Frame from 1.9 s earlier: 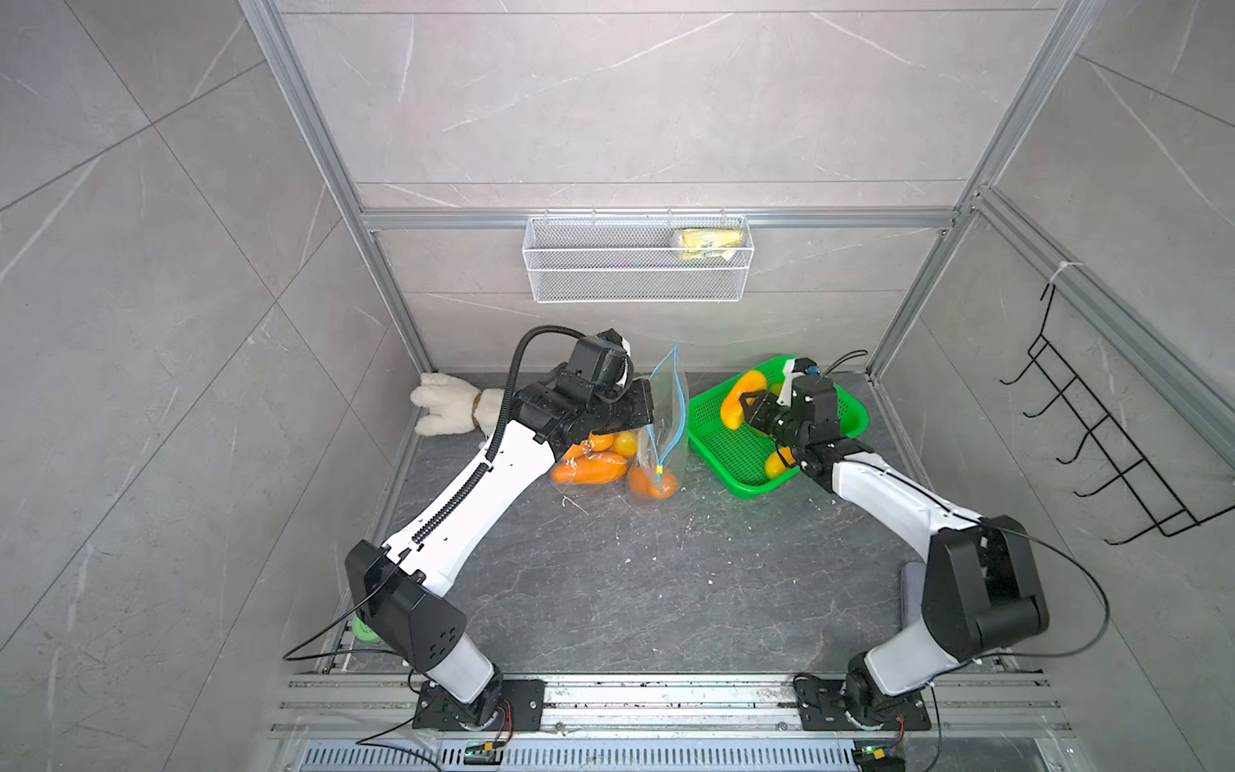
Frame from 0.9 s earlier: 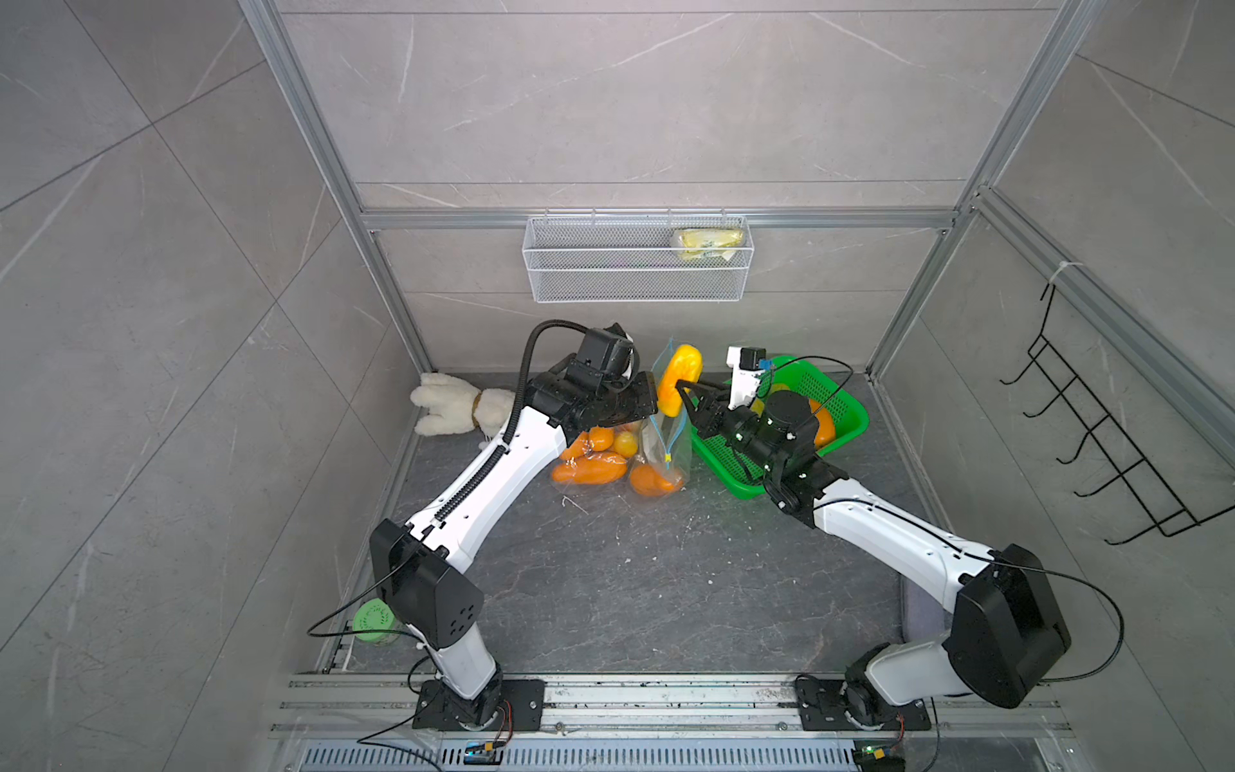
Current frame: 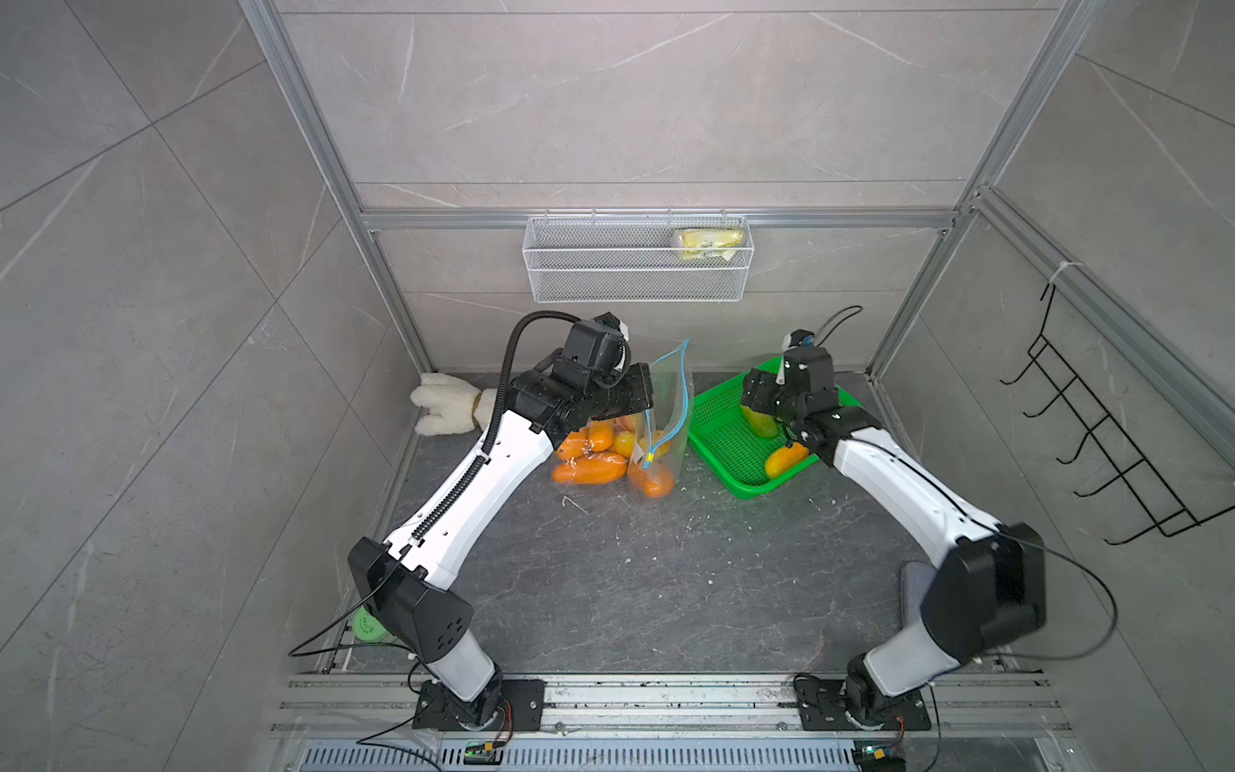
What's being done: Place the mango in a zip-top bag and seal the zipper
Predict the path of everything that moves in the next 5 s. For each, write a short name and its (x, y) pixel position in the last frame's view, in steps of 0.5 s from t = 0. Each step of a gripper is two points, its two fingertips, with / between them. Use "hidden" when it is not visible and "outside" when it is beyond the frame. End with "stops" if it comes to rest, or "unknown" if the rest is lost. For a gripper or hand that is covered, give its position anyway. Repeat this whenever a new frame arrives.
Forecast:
green-yellow mango: (760, 417) (756, 413) (758, 409) (758, 411) (758, 415) (758, 418) (752, 404) (727, 381) (686, 377) (659, 378) (653, 403)
robot's right gripper: (745, 380)/(781, 388) (753, 424)/(788, 425) (751, 438)/(768, 438) (755, 421)/(761, 422) (752, 404)/(764, 406) (741, 415)/(770, 422) (750, 419)/(762, 421) (709, 357)/(724, 357) (649, 384)/(665, 384) (649, 387)/(669, 386) (657, 368)/(680, 365)

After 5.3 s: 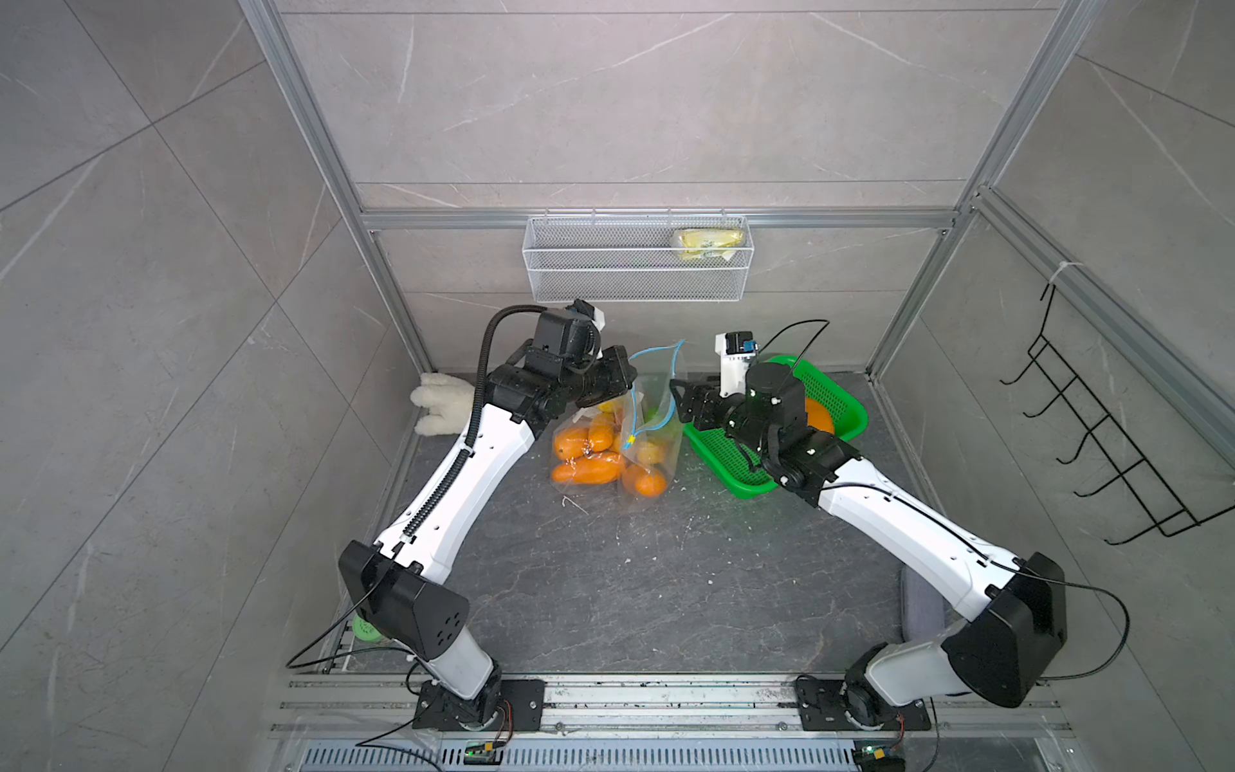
green-yellow mango: (652, 434) (651, 442) (649, 451) (648, 455) stops
yellow mango with green tint: hidden hidden hidden (762, 394) (687, 371) (657, 379) (650, 396) (650, 427) (656, 457) stops
robot's right gripper: (673, 382)/(709, 379) (751, 383)/(790, 391) (766, 395)/(796, 399) (755, 412)/(771, 414) (673, 370)/(688, 369) (637, 386)/(655, 385) (638, 390)/(679, 385) (743, 369)/(792, 376) (795, 395)/(839, 407) (784, 407)/(827, 407) (789, 425)/(821, 423)

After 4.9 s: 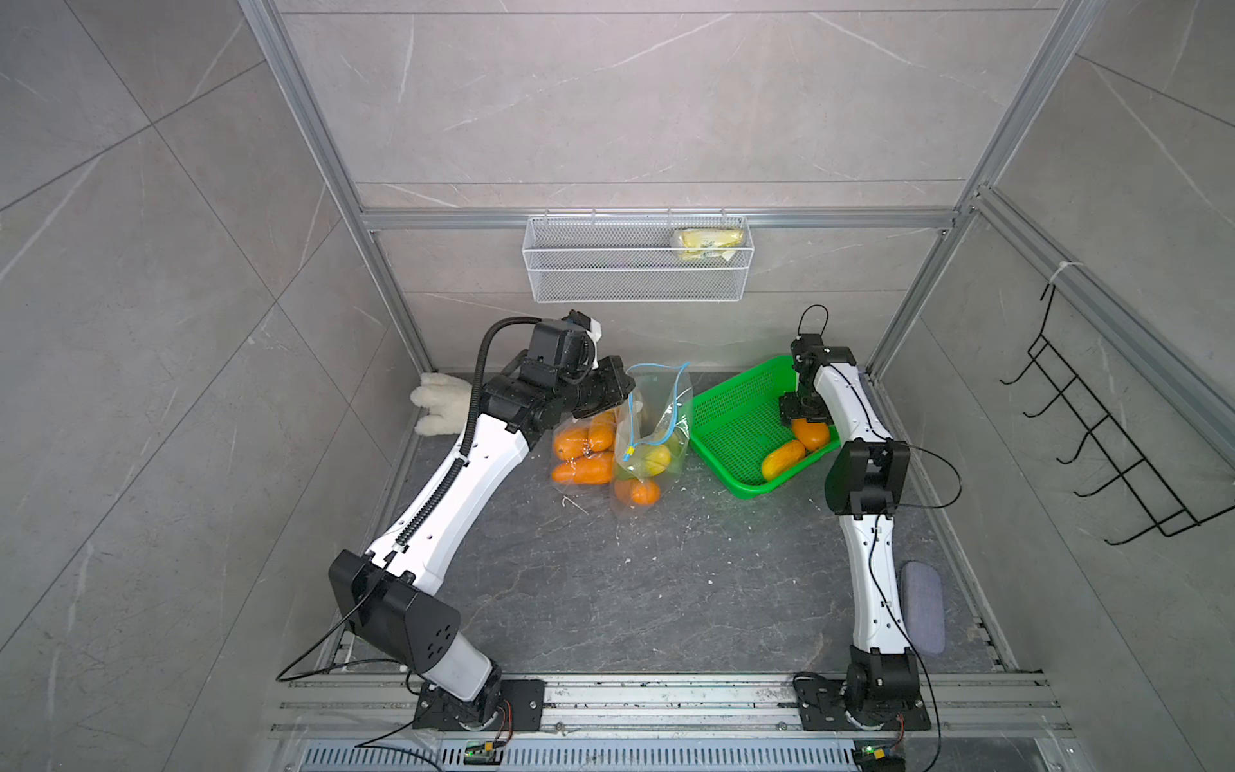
large orange mango: (810, 427) (759, 393) (686, 381) (655, 390) (656, 413) (654, 422) (655, 425) (655, 430) (653, 434) stops
slender golden-orange mango: (782, 459) (773, 464) hidden (770, 467) (769, 467) (768, 467) (768, 467) (769, 464) (771, 461) (768, 457) (750, 433)
robot's right gripper: (790, 425)/(825, 423) (765, 405)/(797, 408) (663, 383)/(685, 379) (638, 384)/(660, 378) (643, 385)/(681, 376) (735, 383)/(784, 390) (740, 444)/(785, 453) (742, 451)/(785, 462) (737, 437)/(779, 445) (748, 454)/(788, 456) (746, 439)/(765, 442)

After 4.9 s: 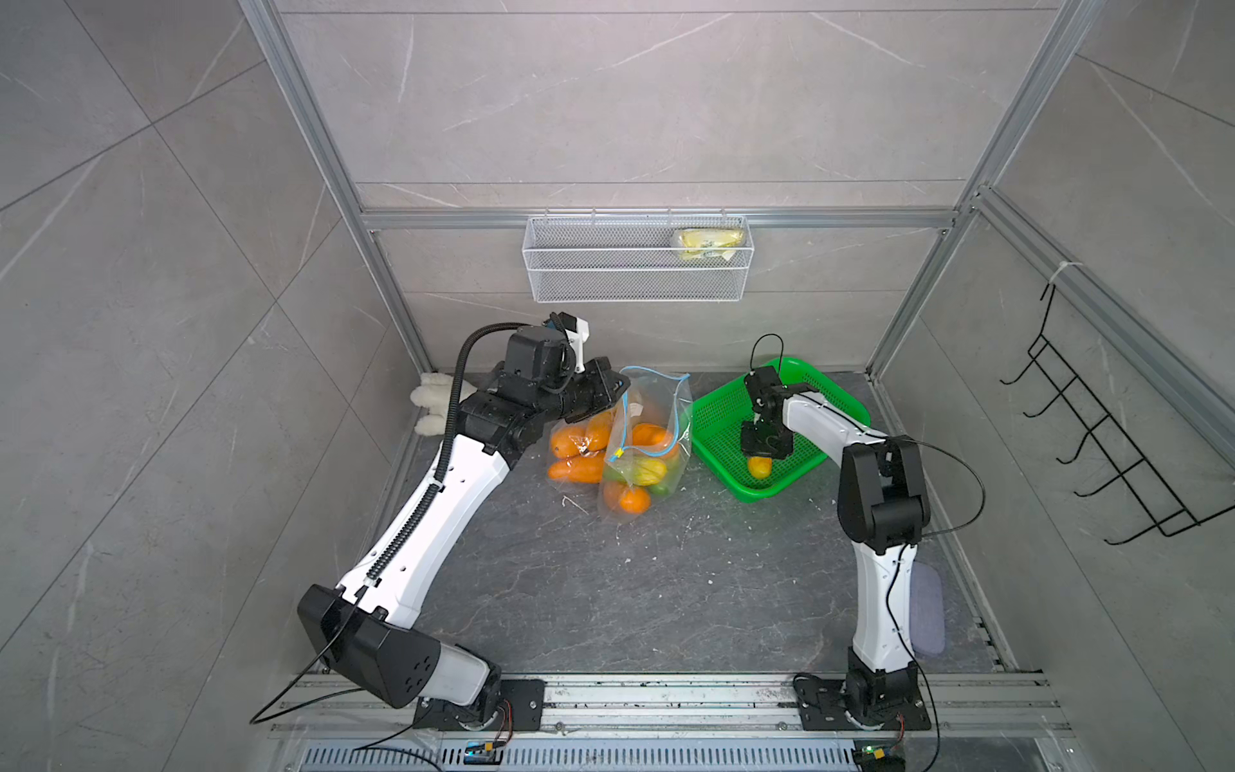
clear zip-top bag with blue zipper: (646, 442) (645, 442) (645, 444) (645, 446) (645, 460) (647, 470) (650, 474) (672, 471) (681, 471) (686, 469) (693, 468)
yellow-orange mango: (621, 488) (620, 489) (621, 490) (620, 492) (616, 501) (616, 507) (617, 513) (641, 508) (650, 508) (652, 504) (658, 493)
green-yellow mango: (633, 473) (633, 475) (637, 477) (639, 480) (641, 493) (643, 501) (646, 507) (665, 508) (671, 508) stops
yellow mango with green tint: (650, 471) (648, 471) (648, 473) (648, 476) (648, 491) (651, 501) (654, 505) (669, 504) (677, 504) stops
large orange mango: (650, 438) (649, 440) (650, 444) (656, 448) (658, 460) (661, 468) (664, 474) (684, 480) (692, 481) (700, 481) (706, 482)
slender golden-orange mango: (760, 454) (716, 388) (648, 403) (634, 436) (631, 456) (631, 475) (631, 487) (653, 483) (660, 484) (664, 482) (668, 472)
deep orange mango: (633, 500) (631, 500) (633, 502) (631, 505) (626, 515) (626, 522) (629, 528) (642, 527) (650, 527) (652, 520) (649, 508)
robot's left gripper: (629, 381)/(629, 381) (630, 382)/(630, 382) (631, 384)/(631, 384) (630, 386)/(630, 386) (634, 409)/(635, 409) (646, 423)/(646, 423) (622, 409)/(646, 412) (615, 460)/(639, 497) (649, 474)/(660, 494) (659, 470)/(661, 473) (639, 443)/(639, 443)
robot's right gripper: (750, 453)/(769, 455) (689, 378)/(706, 374) (634, 401)/(647, 393) (652, 407)/(684, 382) (702, 441)/(726, 389) (684, 443)/(687, 417) (697, 427)/(697, 425) (724, 426)/(725, 424) (733, 427)/(734, 426) (745, 427)/(746, 426) (765, 434)/(767, 433)

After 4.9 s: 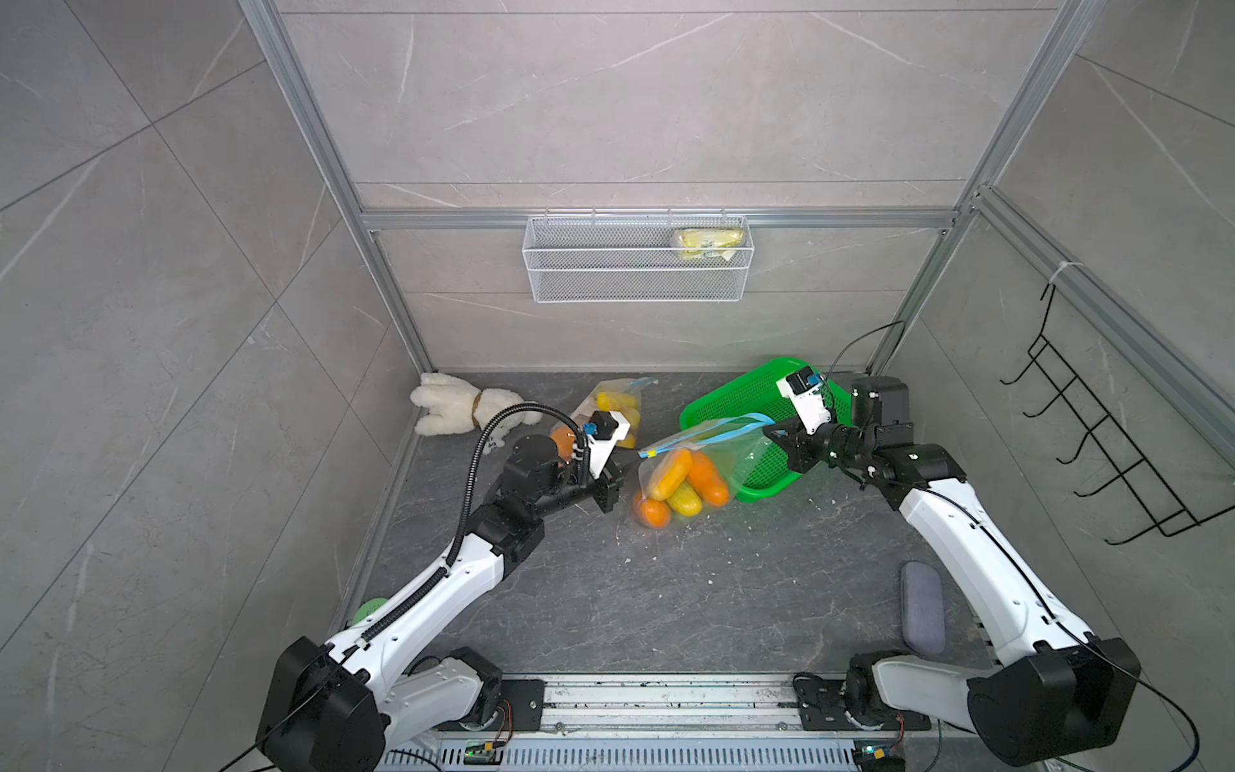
clear zip-top bag with blue zipper: (695, 469) (679, 459) (675, 461) (670, 465) (670, 465) (670, 468) (664, 463) (655, 453) (647, 443) (638, 433) (631, 425)
yellow-orange mango: (660, 496) (645, 477) (646, 481) (643, 484) (643, 484) (646, 489) (639, 486) (628, 480) (621, 477) hidden hidden
green-yellow mango: (681, 504) (670, 496) (670, 504) (668, 508) (668, 508) (669, 511) (665, 510) (658, 507) (654, 501) (653, 489) (652, 481)
yellow mango with green tint: (683, 500) (662, 484) (664, 490) (662, 492) (662, 494) (665, 496) (657, 492) (644, 486) (635, 477) (632, 465) (629, 455)
large orange mango: (708, 482) (693, 481) (693, 484) (689, 482) (689, 482) (692, 484) (685, 481) (673, 476) (664, 467) (659, 453) (656, 442)
slender golden-orange mango: (670, 475) (660, 455) (660, 459) (656, 459) (656, 461) (653, 463) (647, 459) (639, 453) (633, 446) (629, 437) (625, 430)
deep orange mango: (652, 511) (631, 484) (633, 490) (629, 494) (629, 496) (632, 502) (625, 497) (613, 488) (606, 480) (605, 474) (604, 469)
robot's left gripper: (646, 453)/(646, 453) (628, 421)/(628, 421) (640, 423)/(641, 423) (642, 425)/(642, 426) (644, 427)/(644, 427) (642, 431)/(642, 431) (623, 423)/(623, 423) (602, 415)/(602, 415) (585, 369)/(586, 369) (549, 387)/(584, 368) (490, 477)/(534, 463)
robot's right gripper: (765, 430)/(766, 430) (762, 454)/(780, 432) (648, 472)/(655, 434) (641, 423)/(645, 403) (642, 426)/(643, 416) (656, 426)/(657, 421) (707, 424)/(709, 419) (743, 424)/(746, 419) (758, 420)/(799, 398) (784, 460)/(833, 454) (782, 502)/(829, 503)

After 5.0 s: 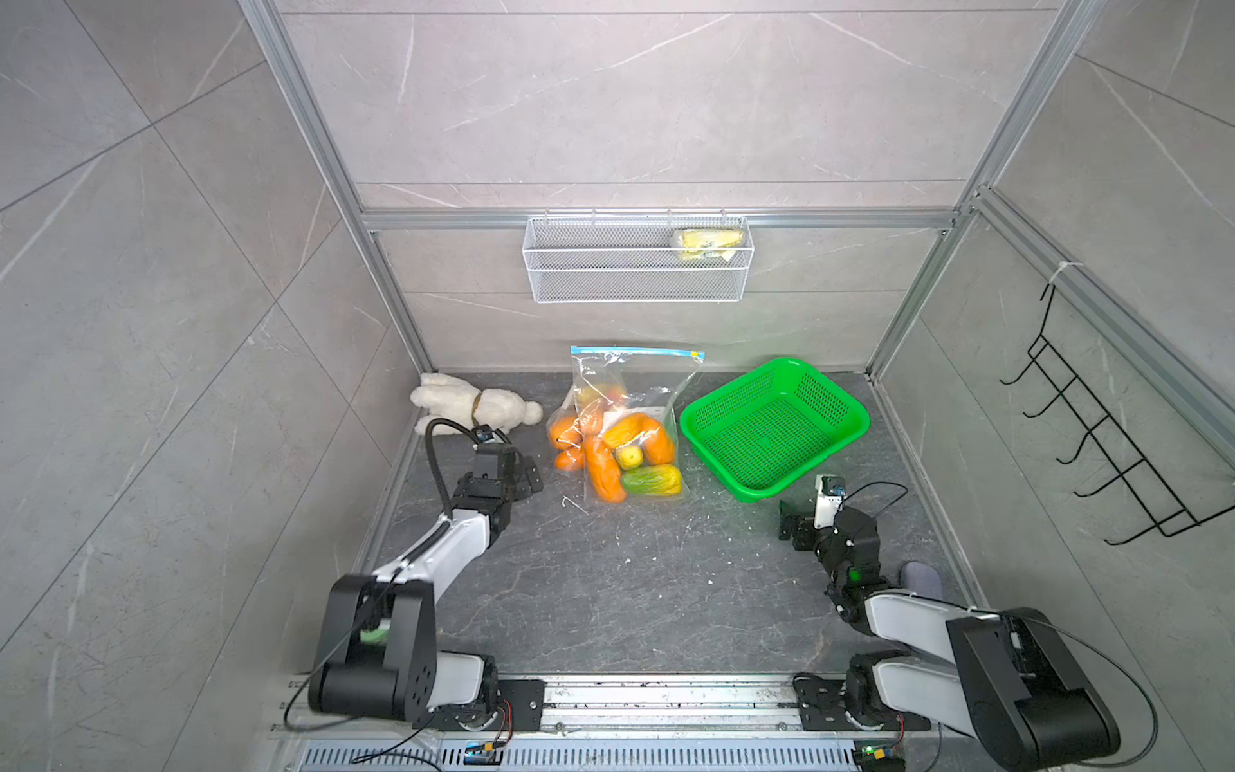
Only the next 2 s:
robot's left gripper: (490, 477)/(534, 463) (481, 468)/(525, 461) (473, 457)/(519, 451) (474, 487)/(519, 482) (479, 486)/(523, 482)
robot's right gripper: (782, 502)/(829, 503) (783, 470)/(830, 471) stops

